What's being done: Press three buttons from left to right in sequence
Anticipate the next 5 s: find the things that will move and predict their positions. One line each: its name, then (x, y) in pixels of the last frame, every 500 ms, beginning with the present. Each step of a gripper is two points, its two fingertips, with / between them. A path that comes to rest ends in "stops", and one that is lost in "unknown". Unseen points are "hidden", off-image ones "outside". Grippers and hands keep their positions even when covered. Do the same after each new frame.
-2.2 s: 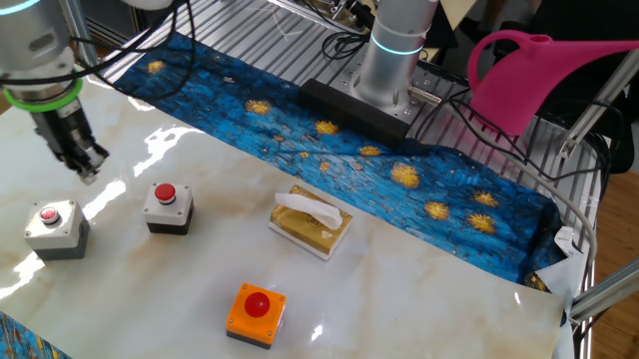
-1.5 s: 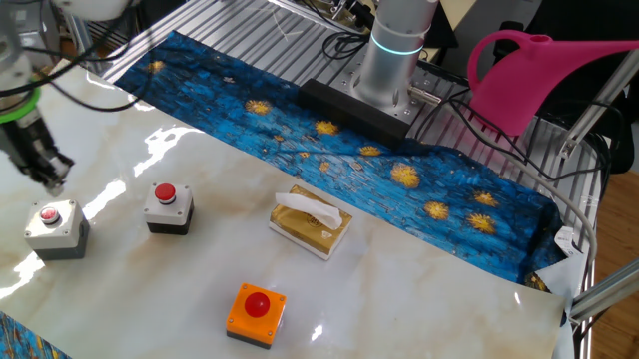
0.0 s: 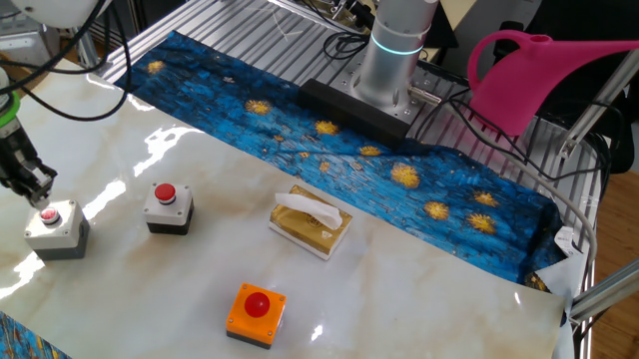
gripper: (43, 210)/(41, 209) (53, 209)/(45, 203) (59, 222)/(30, 203) (66, 227)/(36, 200) (68, 229)/(44, 206) (72, 233)/(48, 209) (72, 234)/(47, 210) (73, 235)/(48, 211) (74, 239)/(46, 215) (75, 241)/(44, 214) (76, 244)/(51, 222)

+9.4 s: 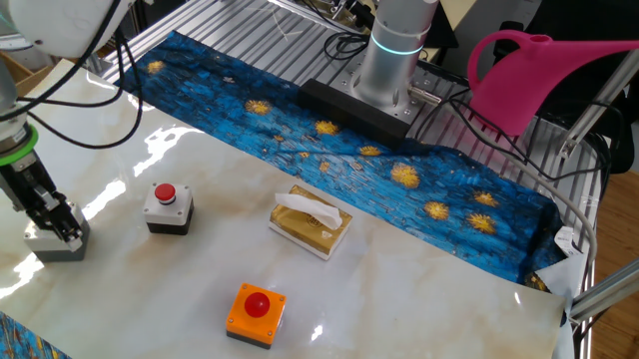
gripper: (77, 250)/(48, 230) (79, 238)/(49, 218) (70, 239)/(42, 223) (64, 231)/(53, 225) (52, 221)/(52, 221) (54, 220)/(54, 220) (52, 218)/(52, 218) (51, 219)/(51, 219) (52, 219)/(52, 219) (53, 223)/(53, 223) (57, 220)/(57, 220)

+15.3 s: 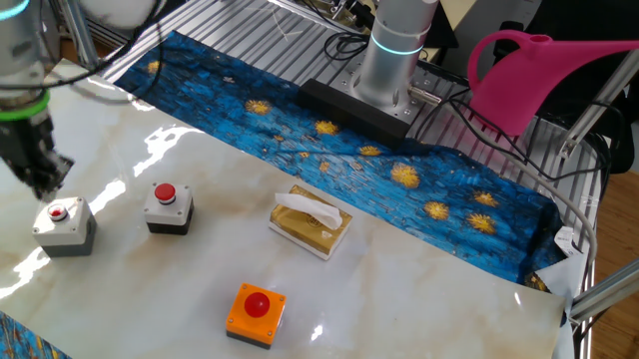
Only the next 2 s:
gripper: (49, 204)/(47, 203) (31, 183)/(10, 174) (39, 175)/(6, 161) stops

